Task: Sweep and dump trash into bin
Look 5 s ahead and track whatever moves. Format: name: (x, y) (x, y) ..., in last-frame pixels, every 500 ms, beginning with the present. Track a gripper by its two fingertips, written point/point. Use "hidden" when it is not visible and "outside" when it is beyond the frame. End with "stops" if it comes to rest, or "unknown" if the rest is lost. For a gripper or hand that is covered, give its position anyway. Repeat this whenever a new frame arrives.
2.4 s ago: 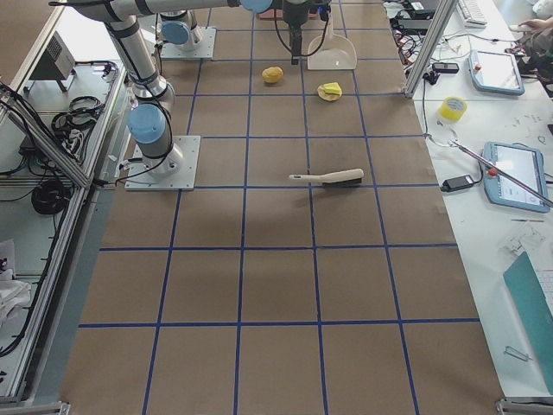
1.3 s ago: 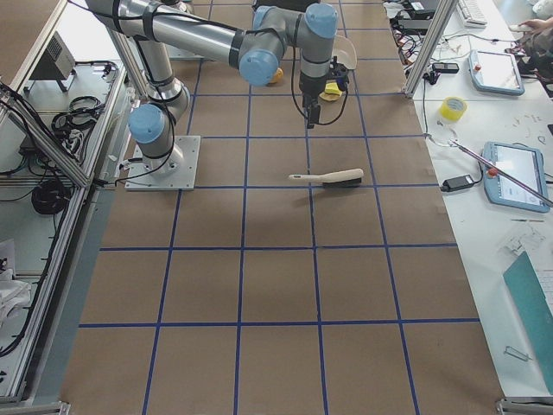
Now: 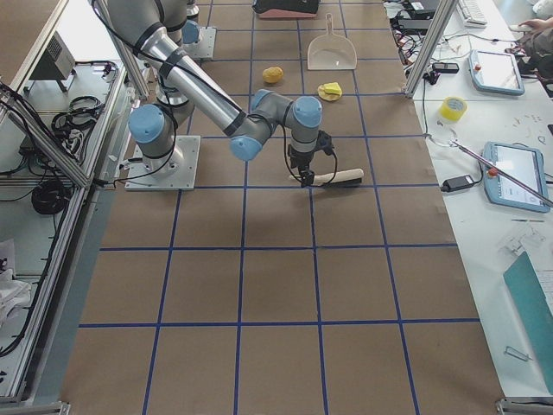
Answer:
beige hand brush: (333, 178) (333, 178) (333, 178) (332, 175) (332, 170) (339, 150) (334, 131) (329, 111) (325, 98) (323, 94) (322, 87)
robot's left gripper: (319, 0)/(306, 8) (329, 14)/(312, 17) (336, 22)/(319, 24) (336, 26)/(319, 28) (336, 26)/(320, 28) (332, 27)/(326, 28) stops
robot's right gripper: (294, 169)/(303, 186) (298, 170)/(306, 186) (299, 173)/(306, 186) (300, 177)/(304, 183) (302, 176)/(305, 181) (308, 153)/(310, 158) (308, 121)/(309, 126) (303, 98)/(303, 102) (294, 89)/(294, 94) (293, 87)/(293, 91) (296, 77)/(295, 81)

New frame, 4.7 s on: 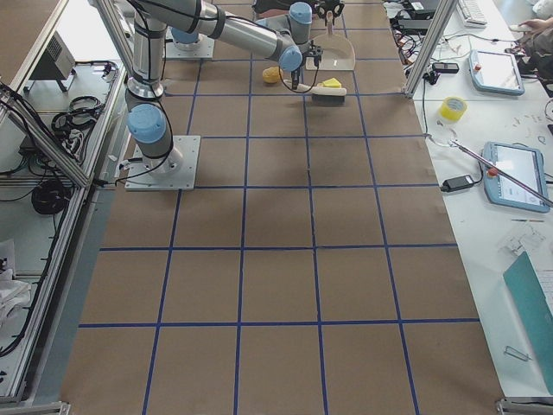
beige hand brush: (321, 92) (323, 83) (324, 74) (323, 65) (320, 59) (314, 58) (300, 64) (286, 69) (273, 73) (265, 70) (263, 69)
beige dustpan: (331, 50) (331, 50) (331, 50) (331, 50) (331, 49) (328, 48) (322, 48) (315, 48) (307, 48) (291, 49) (284, 51)
yellow and green sponge: (332, 84) (333, 76) (335, 67) (338, 58) (342, 52) (341, 51) (335, 51) (328, 52) (320, 52) (304, 53) (296, 54)
pale yellow pastry piece: (327, 88) hidden hidden hidden (337, 59) (336, 58) (329, 59) (321, 59) (313, 60) (297, 61) (290, 62)
robot's left gripper: (333, 26)/(326, 27) (333, 25)/(327, 26) (333, 25)/(327, 25) (333, 24)/(327, 25) (333, 23)/(327, 24) (333, 22)/(327, 23) (333, 22)/(327, 22) (330, 19)/(324, 20) (310, 23)/(304, 23) (295, 22)/(288, 22) (290, 23)/(283, 23)
robot's right gripper: (294, 84)/(294, 88) (297, 71)/(297, 75) (298, 63)/(297, 67) (299, 56)/(298, 60) (296, 46)/(294, 50) (293, 44)/(291, 49) (290, 49)/(289, 53) (268, 55)/(267, 58) (242, 60)/(240, 63) (230, 56)/(230, 60) (233, 60)/(233, 64)

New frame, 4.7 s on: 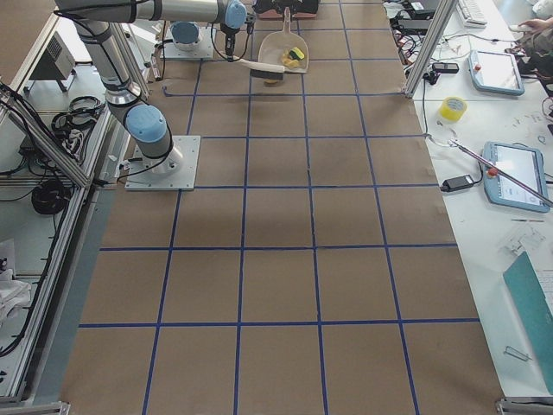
beige hand brush: (261, 68) (266, 70) (270, 71) (273, 67) (275, 61) (277, 54) (276, 53) (279, 55) (286, 60) (308, 74) (323, 90)
beige dustpan: (283, 50) (284, 51) (284, 52) (286, 52) (288, 51) (289, 50) (289, 50) (291, 50) (294, 44) (308, 18) hidden
yellow and green sponge: (296, 54) (296, 55) (296, 57) (298, 56) (301, 53) (302, 50) (303, 50) (305, 50) (307, 44) (315, 16) hidden
pale yellow pastry piece: (289, 61) (290, 63) (290, 64) (293, 63) (296, 61) (298, 59) (298, 59) (300, 58) (303, 53) (311, 24) hidden
orange potato-shaped lump: (272, 75) (273, 72) (274, 69) (276, 64) (278, 57) (279, 51) (279, 51) (280, 51) (282, 50) hidden hidden
robot's left gripper: (291, 23)/(285, 23) (290, 25)/(284, 25) (291, 28)/(284, 28) (292, 27)/(286, 27) (294, 24)/(288, 25) (294, 24)/(288, 25) (295, 25)/(288, 25) (295, 25)/(289, 26) (299, 22)/(293, 23) (306, 0)/(300, 1) outside
robot's right gripper: (231, 58)/(230, 61) (237, 61)/(236, 64) (244, 64)/(243, 67) (248, 58)/(246, 62) (250, 49)/(248, 53) (251, 43)/(250, 47) (250, 41)/(249, 45) (252, 48)/(251, 51) (254, 49)/(254, 52) (275, 59)/(275, 63) (301, 93)/(302, 97)

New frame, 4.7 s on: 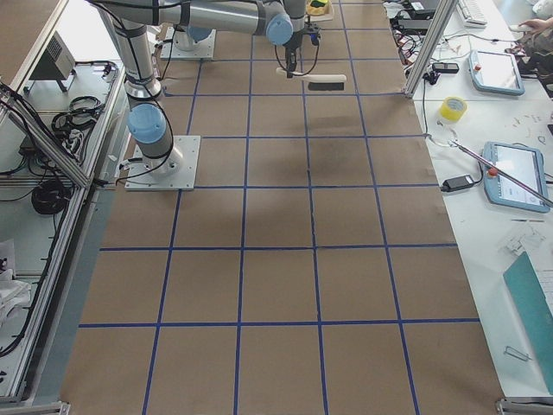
beige hand brush: (319, 80) (327, 100) (336, 120) (345, 135) (350, 142) (351, 144) (350, 152) (349, 163) (345, 172) (340, 174) (336, 175)
beige dustpan: (314, 4) hidden hidden hidden hidden hidden hidden hidden (339, 35) (333, 44) (331, 49)
robot's left gripper: outside outside outside outside outside outside outside outside (342, 16)/(335, 17) (337, 25)/(331, 25) (337, 29)/(330, 29)
robot's right gripper: (289, 74)/(289, 78) (308, 108)/(310, 113) (309, 123)/(311, 128) (313, 131)/(315, 136) (319, 141)/(321, 147) (319, 142)/(321, 148) (320, 146)/(322, 152) (321, 156)/(322, 162) (313, 164)/(313, 170) (309, 166)/(309, 172) (304, 168)/(304, 173)

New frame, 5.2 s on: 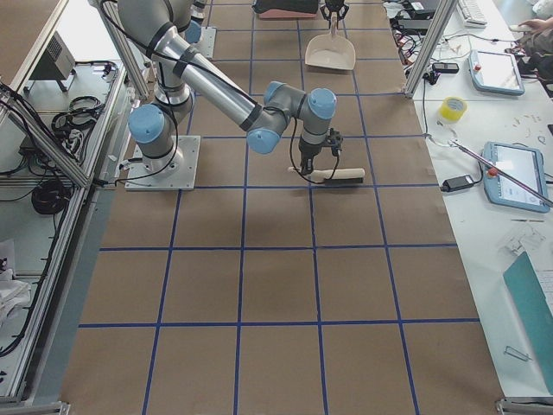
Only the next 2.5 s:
robot's left gripper: (336, 29)/(330, 29) (336, 30)/(329, 30) (339, 21)/(326, 23) outside outside outside
robot's right gripper: (303, 167)/(303, 174) (307, 158)/(308, 177) (313, 127)/(313, 148) (299, 74)/(297, 92) (281, 58)/(278, 76) (290, 54)/(289, 71)

